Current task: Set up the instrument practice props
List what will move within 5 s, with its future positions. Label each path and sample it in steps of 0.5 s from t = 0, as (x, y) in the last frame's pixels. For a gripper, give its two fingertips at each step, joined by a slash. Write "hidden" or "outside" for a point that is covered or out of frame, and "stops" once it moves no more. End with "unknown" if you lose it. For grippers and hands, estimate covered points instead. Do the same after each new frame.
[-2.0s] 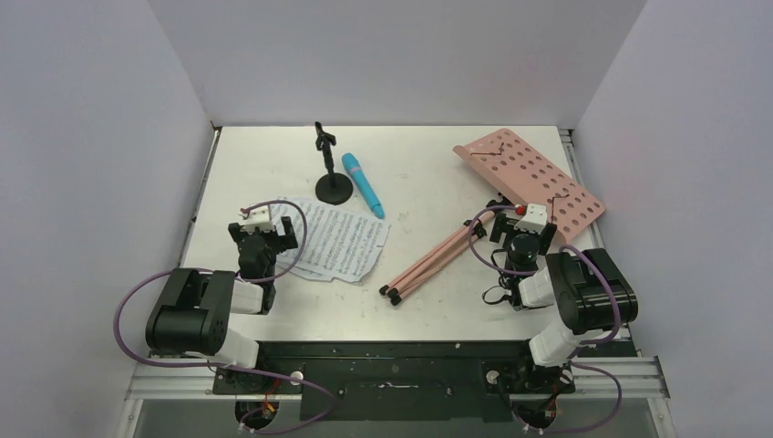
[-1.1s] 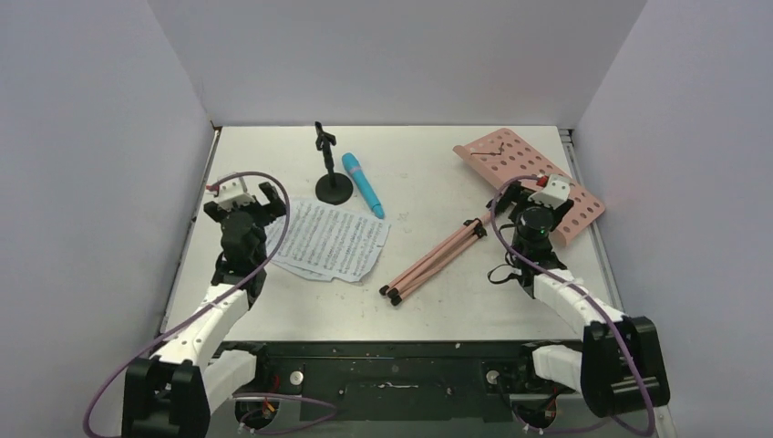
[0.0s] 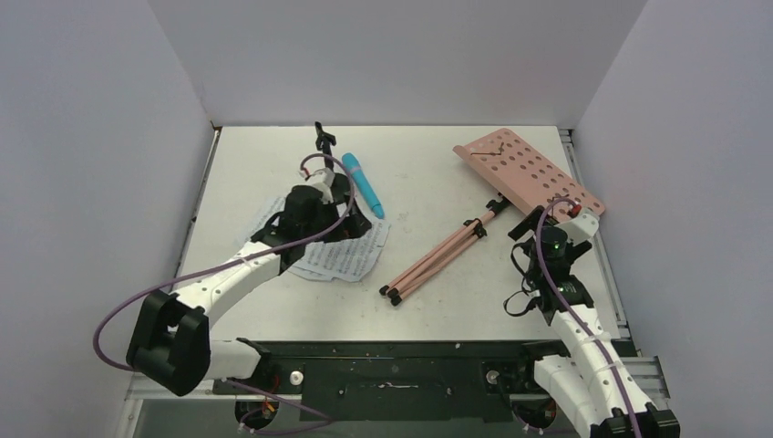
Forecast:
pink music stand: (502, 203) (502, 203) (497, 205) (488, 209) (467, 213) (453, 215) stops
robot's left gripper: (342, 229)/(370, 225) (410, 246)/(437, 265) (419, 271)/(438, 288) (415, 280)/(422, 286) (389, 297)/(397, 302) (365, 293)/(393, 307) (370, 288)/(399, 302) stops
robot's right gripper: (524, 222)/(552, 242) (498, 217)/(526, 232) (491, 209)/(518, 222) (492, 201)/(520, 214) (493, 198)/(522, 211) (508, 206)/(534, 222) (522, 239)/(538, 264) (518, 230)/(524, 255) (512, 220)/(512, 240) (506, 218)/(505, 227) (506, 215)/(506, 215)

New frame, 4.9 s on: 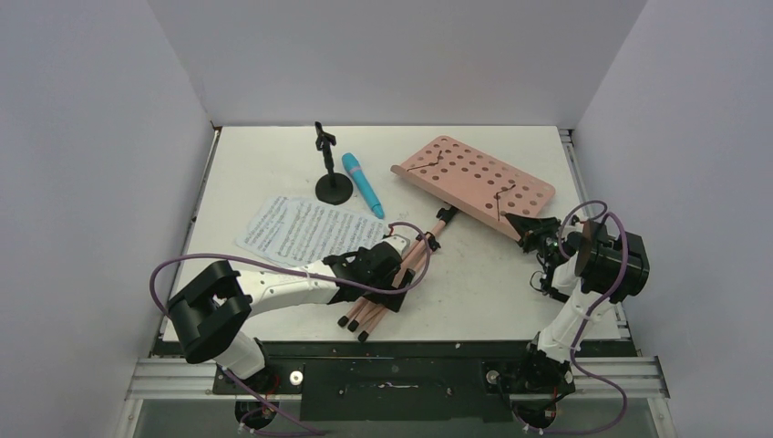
pink music stand: (452, 214) (458, 212) (463, 212) (464, 213) (463, 213) (463, 212) (464, 210) stops
robot's left gripper: (370, 286)/(400, 301) (379, 269)/(405, 280) (401, 268)/(417, 276) (404, 261)/(426, 271) (417, 271)/(430, 278) stops
robot's right gripper: (506, 216)/(506, 216) (510, 208)/(510, 208) (512, 205)/(512, 205) (511, 204)/(511, 205) (509, 203)/(509, 203) (508, 201)/(509, 202) (508, 197)/(509, 198) (509, 195)/(510, 196) stops

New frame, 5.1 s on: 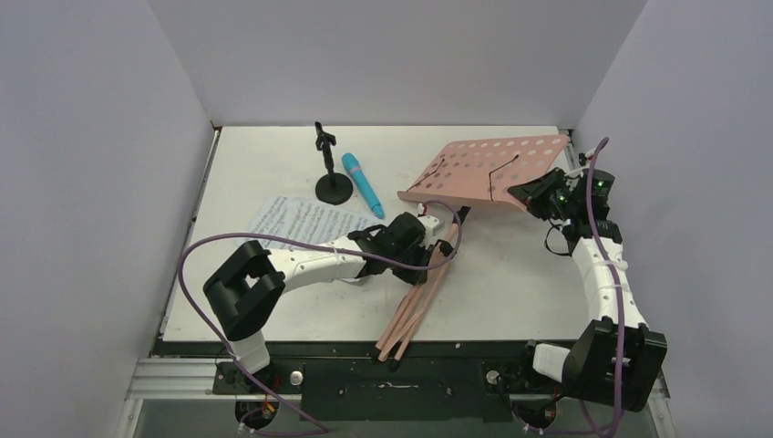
pink music stand: (467, 206) (471, 198) (476, 149) (477, 103) (472, 107) (472, 119) (466, 131) (469, 130) (470, 131) (469, 134) (465, 146)
robot's left gripper: (423, 278)/(425, 279) (428, 275)/(429, 275) (432, 248)/(434, 248) (433, 210)/(435, 211) (430, 193)/(432, 195) (428, 205)/(430, 207) (425, 206)/(427, 208) (425, 208)/(427, 210) stops
robot's right gripper: (509, 189)/(510, 190) (512, 177)/(512, 178) (515, 139)/(516, 140) (518, 112)/(518, 112) (519, 137)/(519, 137) (521, 162)/(525, 159) (541, 182)/(554, 165) (518, 183)/(546, 167) (519, 184)/(547, 168) (571, 195)/(608, 181) (525, 184)/(553, 189)

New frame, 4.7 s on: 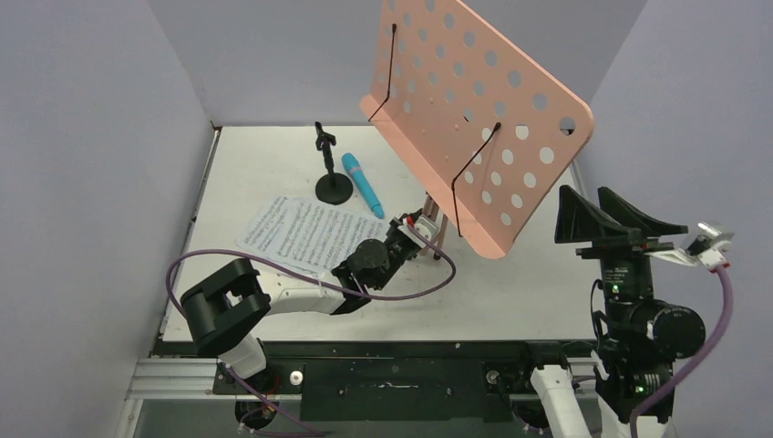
pink music stand: (469, 136) (461, 156) (453, 177) (445, 198) (456, 252) (454, 222) (459, 199) (458, 188) (457, 179) stops
robot's left gripper: (425, 211)/(428, 213) (426, 216)/(428, 218) (427, 219)/(430, 221) (434, 228)/(436, 230) (437, 235)/(439, 238) (434, 227)/(437, 229) (433, 225)/(435, 228) (428, 227)/(431, 230) stops
robot's right gripper: (565, 183)/(598, 184) (499, 187)/(524, 193) (478, 188)/(501, 182) (456, 201)/(473, 178) (449, 207)/(465, 182) (451, 205)/(471, 183) (451, 199)/(472, 178) (450, 200)/(469, 177) (449, 210)/(464, 181) (439, 213)/(449, 181) (428, 208)/(431, 195)

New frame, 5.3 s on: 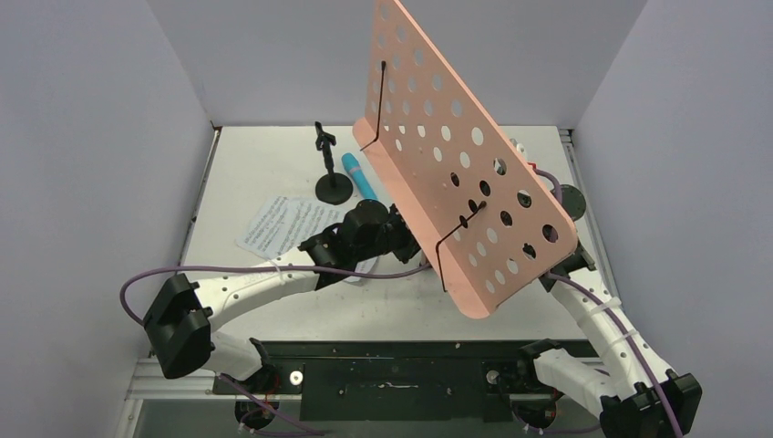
pink music stand: (457, 174) (460, 179) (457, 180) (471, 158) (482, 145) (486, 143) (483, 144) (480, 145) (478, 141) (475, 134) (472, 129)
robot's left gripper: (429, 235)/(432, 238) (415, 222)/(435, 246) (408, 224)/(427, 250) (414, 221)/(431, 242) (416, 212)/(435, 232) (428, 210)/(441, 224) (440, 221)/(441, 221) (438, 221)/(439, 223) stops
robot's right gripper: (429, 203)/(432, 193) (429, 209)/(432, 199) (427, 210)/(429, 200) (429, 202)/(433, 193) (448, 175)/(454, 170) (448, 175)/(454, 171) (448, 175)/(455, 171) (446, 176)/(452, 171) (444, 173)/(450, 169) (442, 169)/(448, 165) (440, 166)/(446, 161)

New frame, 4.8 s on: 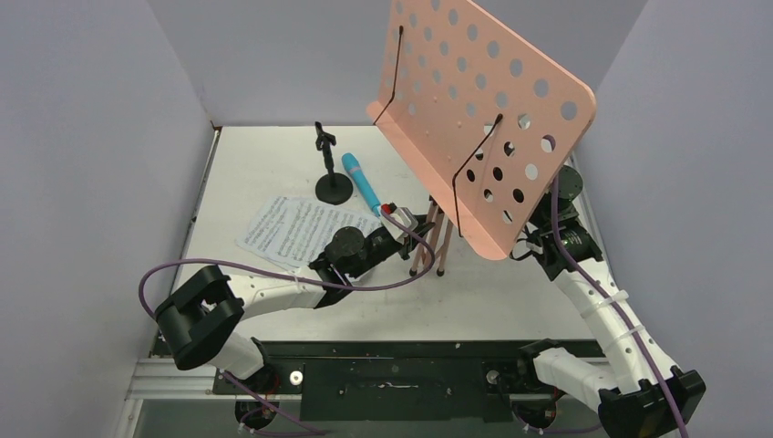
robot's left gripper: (433, 220)/(434, 222) (431, 219)/(433, 221) (431, 217)/(432, 219) (431, 216)/(432, 217) (432, 220)/(434, 221) (431, 222)/(433, 224) (431, 225)/(432, 227) (430, 231)/(432, 233) (428, 239)/(429, 240) (425, 245)/(427, 246) (423, 245)/(424, 247)
robot's right gripper: (440, 167)/(446, 162) (440, 164)/(446, 159) (438, 160)/(444, 155) (437, 153)/(443, 148) (437, 152)/(443, 146) (438, 150)/(443, 145) (441, 148)/(447, 143) (443, 146)/(449, 140) (447, 143)/(453, 138) stops

